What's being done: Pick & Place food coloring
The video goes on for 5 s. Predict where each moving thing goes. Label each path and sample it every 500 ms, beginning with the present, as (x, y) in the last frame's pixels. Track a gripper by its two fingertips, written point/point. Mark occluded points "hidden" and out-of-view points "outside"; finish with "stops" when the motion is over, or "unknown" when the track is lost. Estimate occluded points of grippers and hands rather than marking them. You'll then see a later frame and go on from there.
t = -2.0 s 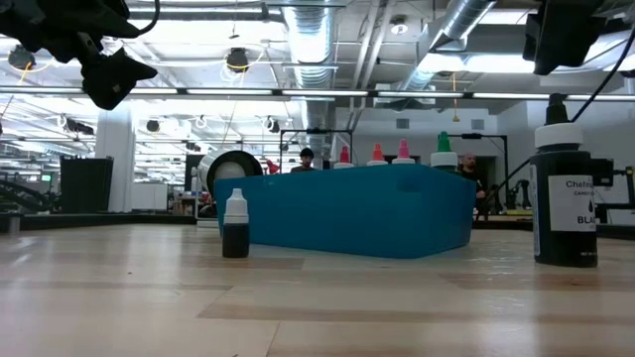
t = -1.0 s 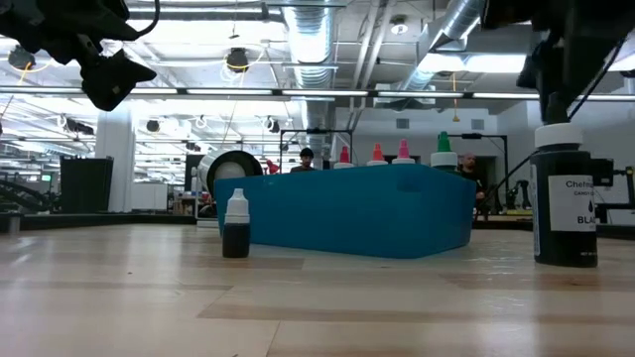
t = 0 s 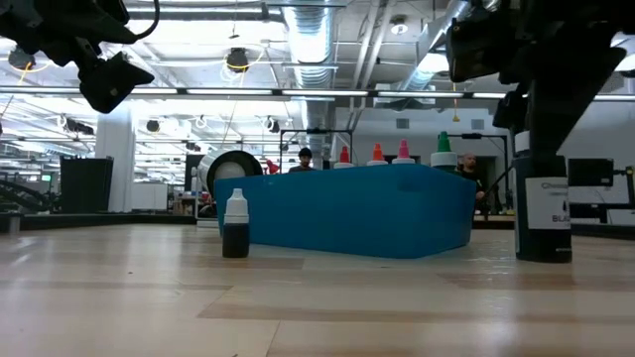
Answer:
large black food coloring bottle: (541, 190) (536, 189) (525, 175) (520, 91) (455, 20) (392, 13) (363, 19) (343, 28) (322, 48) (309, 107) (321, 141)
robot's right gripper: (539, 164)/(523, 180) (531, 164)/(520, 176) (525, 156)/(516, 168) (525, 65)/(510, 89) outside/(447, 22) outside/(387, 7) outside/(350, 10) outside/(344, 11) (322, 35)/(327, 49) (307, 97)/(313, 104) (318, 138)/(323, 143)

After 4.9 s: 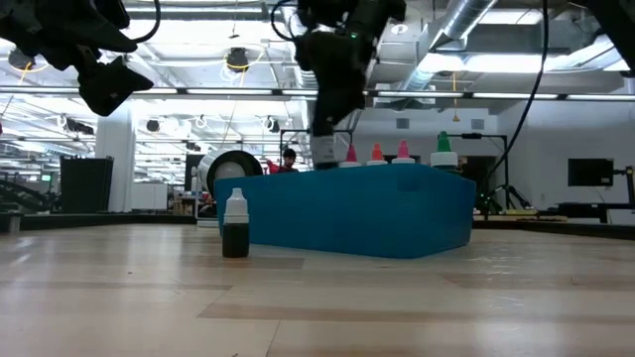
large black food coloring bottle: (321, 137) (321, 159) (322, 185) (321, 190) stops
robot's left gripper: (154, 83)/(137, 50) (154, 83)/(137, 50) (153, 83)/(137, 49) (153, 83)/(137, 49) (153, 83)/(136, 49) (154, 83)/(137, 50) (152, 87)/(136, 54) (150, 89)/(134, 55) (150, 87)/(135, 54) (153, 80)/(137, 45) (154, 68)/(135, 29)
robot's right gripper: (315, 129)/(320, 134) (313, 140)/(318, 145) (312, 173)/(317, 176) (316, 174)/(321, 176) (321, 175)/(326, 178) (344, 140)/(346, 145) (337, 96)/(339, 101) (334, 100)/(338, 105) (373, 85)/(375, 93) (427, 64)/(427, 76) (488, 40)/(480, 59)

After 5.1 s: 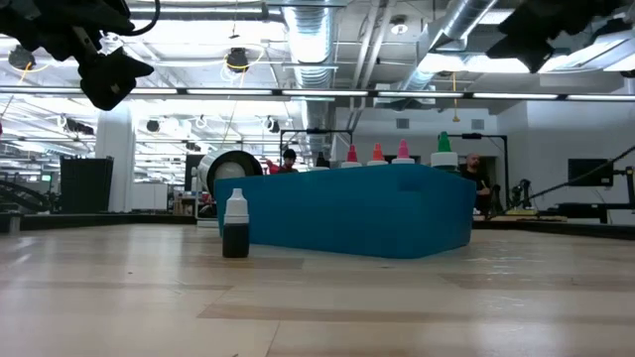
robot's left gripper: (154, 68)/(135, 29) (154, 66)/(135, 27) (154, 66)/(135, 27) (120, 56)/(97, 2) (81, 125)/(76, 85) (31, 165)/(46, 145) outside/(12, 141) outside/(15, 145) outside/(25, 164) outside outside
robot's right gripper: (499, 34)/(488, 55) (533, 32)/(517, 55) (541, 48)/(524, 70) (541, 49)/(525, 72) (541, 52)/(525, 74) (542, 57)/(526, 78) stops

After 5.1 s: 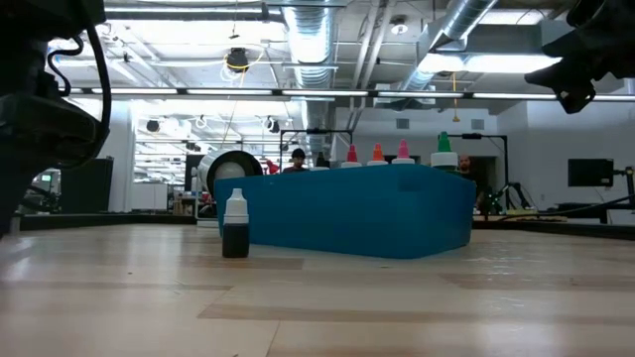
small dark dropper bottle: hidden hidden hidden hidden hidden hidden (8, 155) (109, 129) (235, 96) (277, 130) (293, 157)
robot's left gripper: outside outside outside outside outside outside outside (162, 86)/(169, 83) (256, 89)/(263, 85) (278, 138)/(285, 135) (293, 162)/(301, 159)

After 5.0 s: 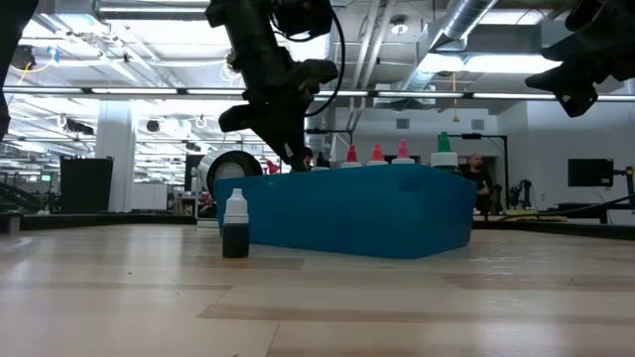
small dark dropper bottle: (293, 157) (293, 162) (284, 175) hidden hidden hidden hidden hidden hidden hidden hidden
robot's left gripper: (293, 162)/(301, 159) (295, 167)/(302, 164) (285, 183)/(292, 182) (282, 188)/(290, 187) (274, 209)/(281, 208) (275, 208)/(282, 208) (273, 209)/(282, 208) (256, 193)/(266, 193) (251, 174)/(262, 174) (198, 104)/(205, 103) (150, 73)/(158, 66)

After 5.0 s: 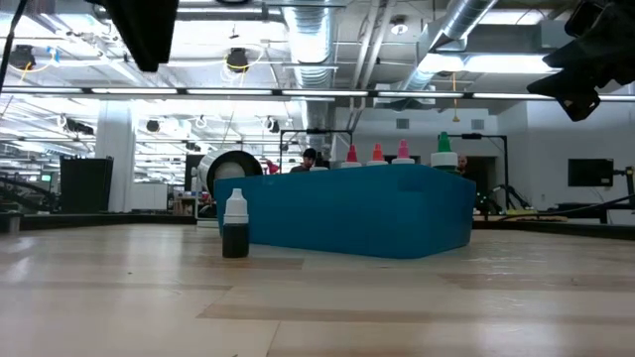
small white-capped dropper bottle: (236, 224) (236, 224) (236, 224) (236, 224) (236, 224) (237, 224) (244, 223) (252, 223) stops
robot's left gripper: (150, 73)/(158, 66) (178, 4)/outside (227, 60)/(238, 40) (258, 121)/(277, 110) (231, 163)/(252, 158) (218, 193)/(239, 192) (218, 214)/(239, 214) (241, 212)/(261, 212) (248, 213)/(268, 212) (250, 214)/(264, 213) (252, 213)/(262, 213)

